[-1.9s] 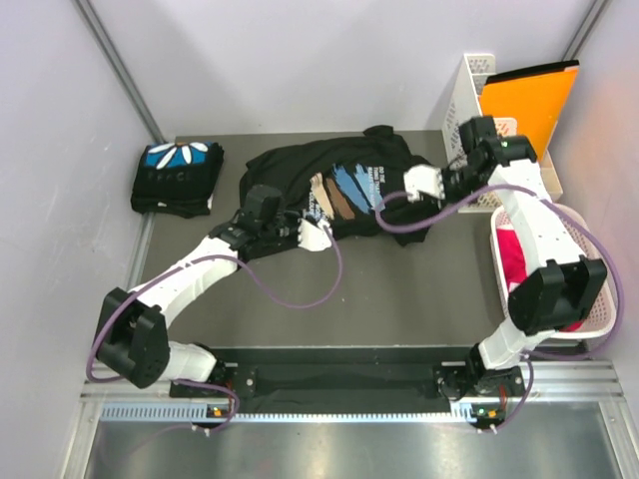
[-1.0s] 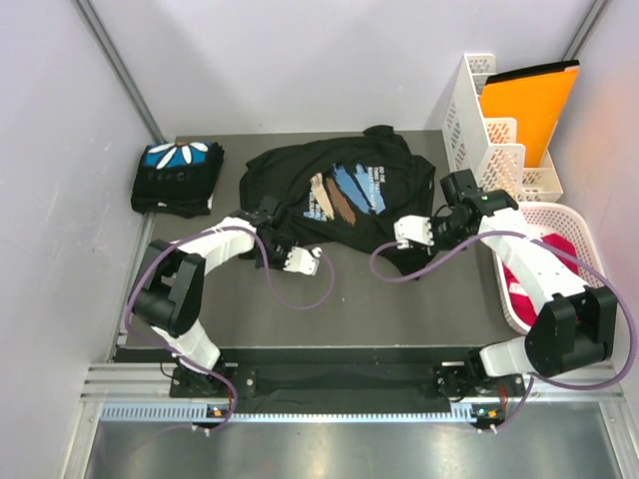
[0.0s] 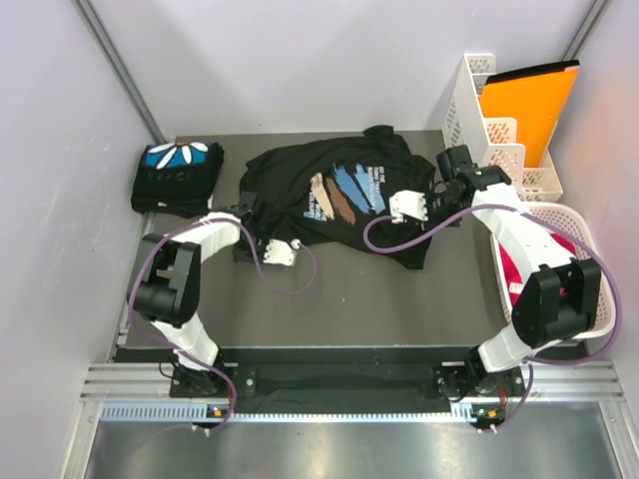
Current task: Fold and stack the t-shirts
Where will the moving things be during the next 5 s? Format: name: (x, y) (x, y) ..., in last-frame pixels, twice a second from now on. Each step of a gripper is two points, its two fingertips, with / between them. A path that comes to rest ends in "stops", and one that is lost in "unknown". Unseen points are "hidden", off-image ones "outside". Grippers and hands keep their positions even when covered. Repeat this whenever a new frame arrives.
robot's left gripper: (248, 258)/(248, 258) (241, 250)/(241, 250) (224, 249)/(224, 249) (226, 253)/(226, 253) (228, 254)/(228, 254) (253, 260)/(251, 266) (257, 259)/(255, 265) (257, 256)/(257, 256) (253, 251)/(253, 251) (253, 239)/(249, 263) (253, 252)/(253, 252)
robot's right gripper: (437, 222)/(437, 222) (438, 223)/(438, 223) (416, 248)/(416, 248) (455, 224)/(455, 219) (438, 221)/(437, 204) (415, 262)/(411, 248) (414, 261)/(410, 247) (416, 261)/(413, 248) (420, 258)/(417, 245) (418, 251)/(415, 239) (419, 250)/(416, 237)

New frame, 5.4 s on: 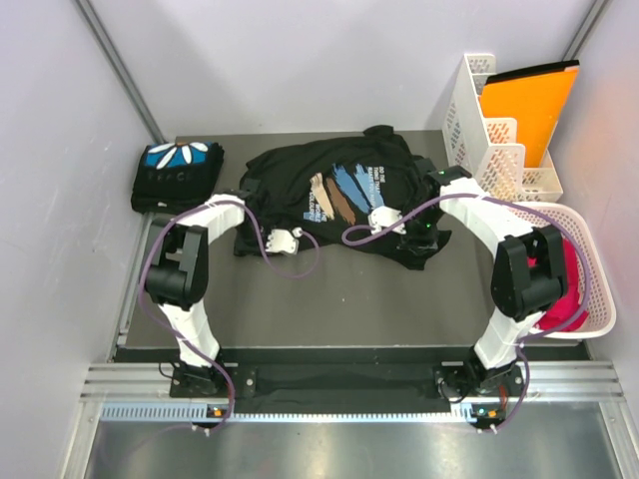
robot's left gripper: (250, 254)/(250, 254) (234, 250)/(234, 250) (233, 251)/(233, 251) (234, 252)/(234, 252) stops
robot's right gripper: (419, 253)/(416, 240) (413, 276)/(408, 262) (413, 272)/(409, 258) (423, 242)/(417, 226) (415, 243)/(410, 228) (405, 272)/(399, 261) (406, 268)/(402, 256) (408, 268)/(405, 256) (405, 259)/(405, 258) (402, 258)/(402, 258) (375, 257)/(375, 257)

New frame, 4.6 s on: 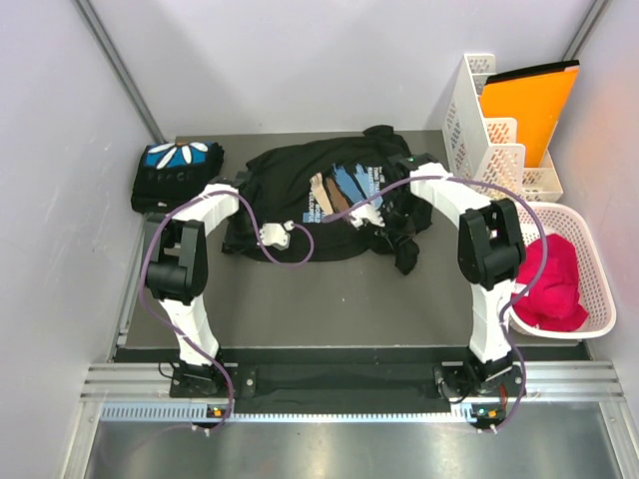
robot's right gripper: (394, 248)/(394, 248) (365, 264)/(365, 264) (333, 267)/(329, 259) (372, 280)/(365, 264) (364, 286)/(357, 271) (353, 289)/(349, 279) (352, 288)/(348, 276) (351, 285)/(346, 273) (345, 295)/(339, 283) (338, 285)/(337, 284) (350, 269)/(350, 269)

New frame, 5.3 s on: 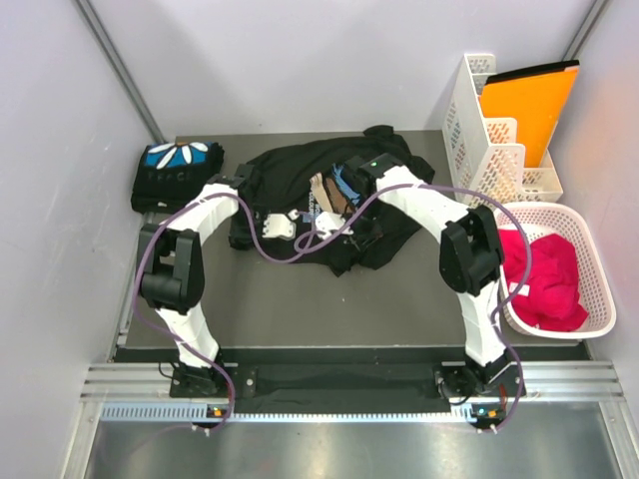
robot's left gripper: (246, 242)/(246, 242) (246, 241)/(246, 241) (249, 241)/(249, 241) (248, 244)/(248, 244) (248, 245)/(248, 245) (251, 242)/(251, 242) (252, 242)/(252, 242) (252, 241)/(252, 241) (250, 241)/(250, 241) (250, 241)/(250, 241) (225, 237)/(225, 237)
robot's right gripper: (360, 250)/(360, 250) (345, 234)/(345, 234) (347, 243)/(347, 243) (339, 230)/(337, 223) (341, 217)/(340, 206) (351, 246)/(349, 233) (338, 242)/(336, 230) (336, 246)/(333, 233) (331, 235)/(331, 235) (336, 232)/(336, 232) (404, 228)/(404, 228)

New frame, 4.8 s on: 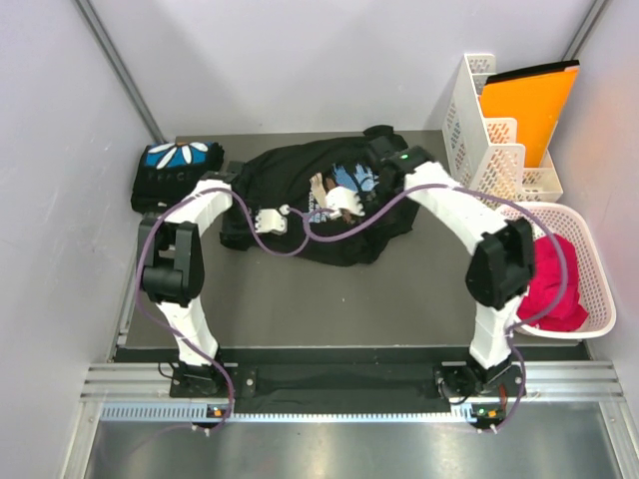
robot's left gripper: (236, 239)/(236, 239) (214, 230)/(214, 230) (207, 229)/(207, 229) (213, 228)/(213, 228) (235, 231)/(235, 231) stops
robot's right gripper: (370, 228)/(370, 228) (438, 253)/(438, 253) (466, 251)/(466, 251) (441, 257)/(441, 257) (424, 269)/(423, 265) (434, 257)/(429, 244) (411, 273)/(405, 257) (395, 283)/(390, 268) (392, 282)/(388, 268) (390, 282)/(388, 271) (389, 276)/(389, 276)

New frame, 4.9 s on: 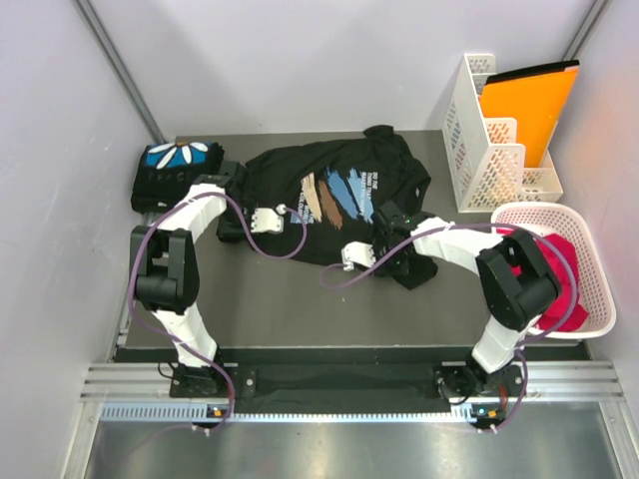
robot's left gripper: (234, 232)/(234, 235) (233, 232)/(233, 234) (234, 226)/(234, 229) (242, 226)/(242, 231) (254, 208)/(253, 213) (255, 204)/(254, 210) (254, 207)/(254, 213) (253, 214)/(252, 220) (254, 216)/(253, 222) (257, 217)/(256, 223) (259, 216)/(258, 222)
robot's right gripper: (389, 274)/(389, 274) (376, 270)/(376, 270) (351, 282)/(346, 272) (385, 285)/(381, 272) (407, 301)/(402, 288) (391, 306)/(386, 296) (378, 304)/(378, 304) (366, 280)/(366, 280) (359, 276)/(359, 276) (368, 236)/(368, 236) (377, 225)/(378, 213)

